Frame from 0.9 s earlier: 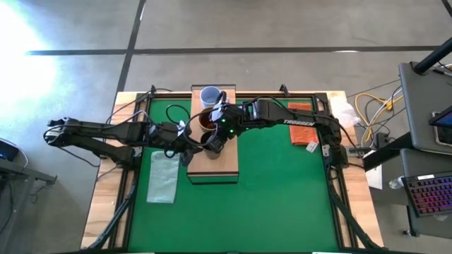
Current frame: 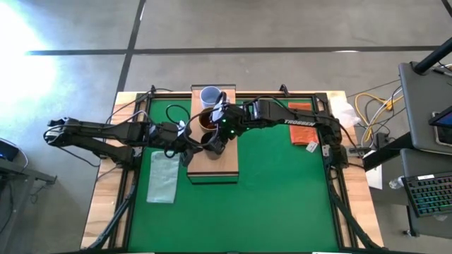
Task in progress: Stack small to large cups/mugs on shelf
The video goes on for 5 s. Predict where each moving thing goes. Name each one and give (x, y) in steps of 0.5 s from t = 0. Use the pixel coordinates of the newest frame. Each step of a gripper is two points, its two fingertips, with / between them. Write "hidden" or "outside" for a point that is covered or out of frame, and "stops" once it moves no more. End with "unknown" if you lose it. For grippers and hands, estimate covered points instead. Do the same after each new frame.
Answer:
robot's left gripper: (202, 144)/(203, 148) (201, 145)/(202, 148) (182, 141)/(178, 147) (159, 144)/(155, 149) (151, 139)/(148, 145) (161, 143)/(158, 148) (172, 145)/(170, 150) (178, 151)/(177, 155) (180, 153)/(179, 157) stops
robot's right gripper: (212, 140)/(215, 135) (228, 123)/(231, 116) (243, 146)/(243, 137) (285, 129)/(282, 122) (305, 141)/(302, 133) (303, 144)/(300, 137) (297, 146)/(294, 139) (287, 151)/(285, 145) stops

